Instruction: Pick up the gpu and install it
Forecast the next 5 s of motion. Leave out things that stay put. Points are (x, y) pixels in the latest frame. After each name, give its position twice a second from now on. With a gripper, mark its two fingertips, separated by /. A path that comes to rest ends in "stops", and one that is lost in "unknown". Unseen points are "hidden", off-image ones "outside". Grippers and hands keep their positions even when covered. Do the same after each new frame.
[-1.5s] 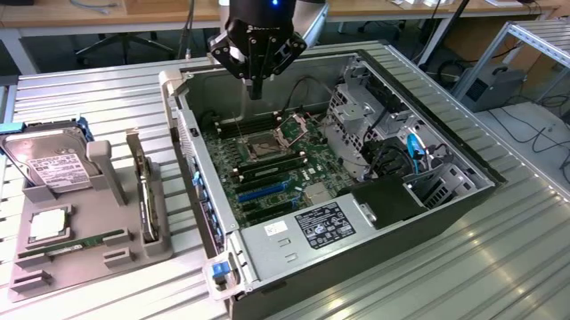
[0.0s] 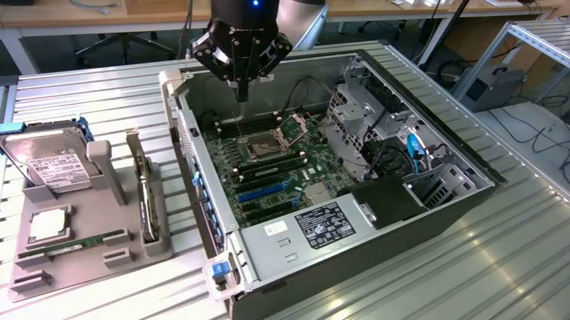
gripper: (242, 98)/(242, 98) (239, 98)/(238, 98) (235, 99)/(234, 99) (232, 99)/(232, 99) (229, 100)/(229, 100) (226, 100)/(226, 100) (224, 101)/(223, 101) (222, 101)/(221, 101) (219, 101)/(219, 102) (217, 102)/(216, 102) (210, 103)/(210, 103)

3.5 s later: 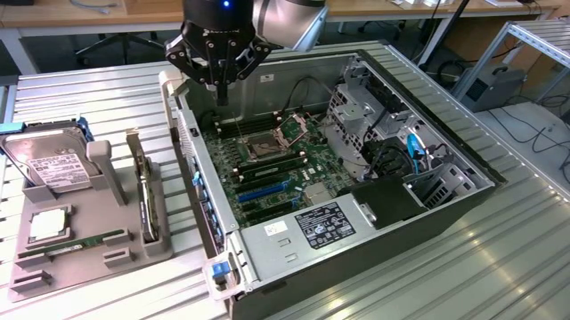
gripper: (222, 101)/(221, 101) (219, 101)/(219, 102) (217, 102)/(216, 102) (210, 103)/(210, 103) (207, 104)/(207, 104) (204, 104)/(203, 104) (201, 105)/(200, 105) (199, 105)/(199, 105) (197, 105)/(196, 106) stops

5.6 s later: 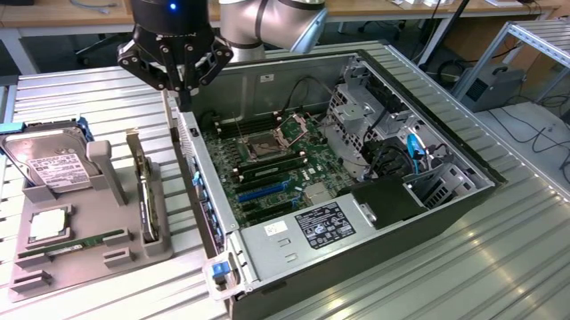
gripper: (188, 107)/(187, 107) (185, 108)/(184, 108) (182, 108)/(181, 108) (178, 109)/(178, 109) (175, 109)/(175, 109) (172, 110)/(172, 110) (168, 111)/(167, 111) (164, 111)/(164, 111) (162, 112)/(161, 112) (159, 112)/(158, 112) (156, 113)/(156, 113)

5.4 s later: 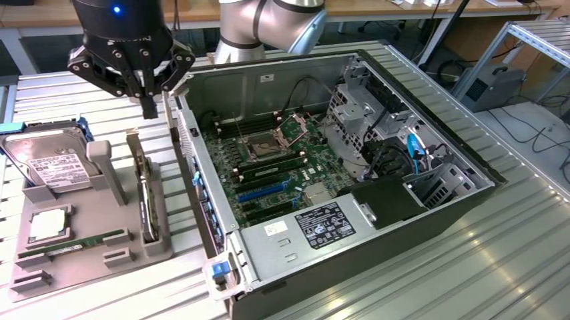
gripper: (153, 114)/(152, 114) (148, 115)/(147, 115) (144, 115)/(143, 115) (139, 116)/(139, 116) (137, 117)/(136, 117) (137, 119)/(136, 120) (136, 123)/(135, 123) (134, 126)/(133, 126) (130, 130)/(130, 131) (126, 138)/(126, 138) (123, 145)/(122, 145)

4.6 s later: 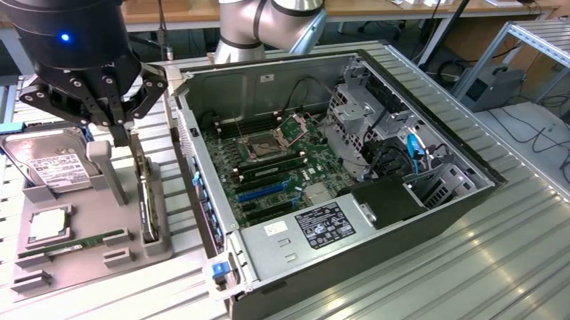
gripper: (125, 140)/(125, 140) (122, 146)/(122, 146) (121, 153)/(120, 153) (122, 159)/(121, 159) (122, 159)/(121, 159) (122, 159)/(121, 159) (123, 158)/(119, 159) (132, 157)/(110, 161) (138, 155)/(104, 161) stops

